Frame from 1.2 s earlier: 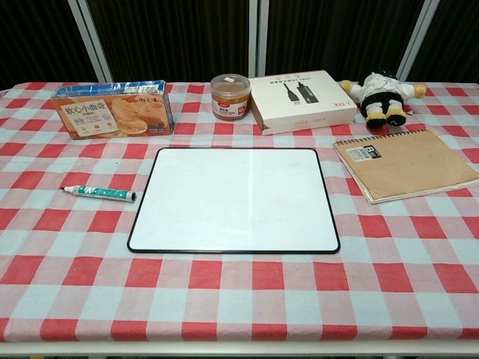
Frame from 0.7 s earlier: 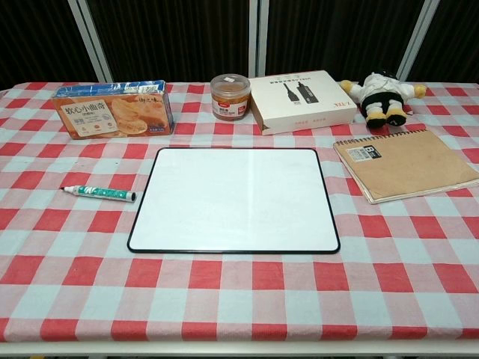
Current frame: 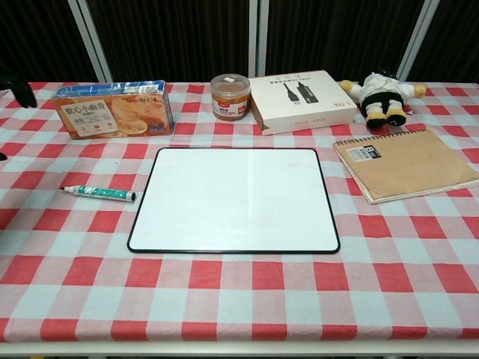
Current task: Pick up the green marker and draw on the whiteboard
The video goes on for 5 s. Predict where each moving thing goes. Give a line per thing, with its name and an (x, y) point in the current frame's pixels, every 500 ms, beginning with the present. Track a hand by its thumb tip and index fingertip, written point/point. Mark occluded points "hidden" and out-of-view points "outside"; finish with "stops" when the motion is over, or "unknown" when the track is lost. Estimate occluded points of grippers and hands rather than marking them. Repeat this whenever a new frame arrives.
green marker: (98, 194) (98, 194) (98, 194) (98, 193) (97, 193) (138, 155) (188, 149) (192, 159) (212, 161) (232, 162) (211, 164)
left robot hand: (6, 158)/(34, 105) (76, 189)/(99, 157) (101, 203)/(115, 183) (108, 202)/(116, 187) (113, 198)/(117, 186) (147, 152)/(149, 139) (194, 147)/(197, 134) (199, 158)/(201, 145) (220, 160)/(222, 148) (241, 161)/(242, 148) (220, 163)/(222, 151)

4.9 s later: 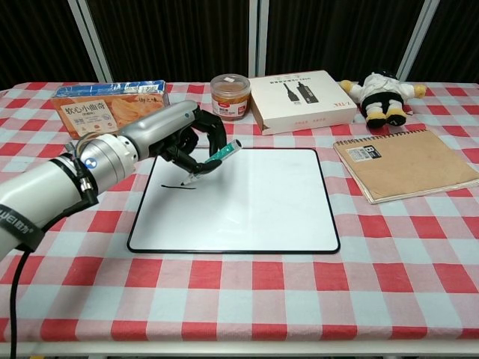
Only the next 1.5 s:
green marker: (211, 163) (209, 171) (196, 188) (186, 156)
left robot hand: (221, 162)/(222, 150) (219, 171)/(220, 158) (207, 187)/(209, 175) (197, 154)/(198, 142)

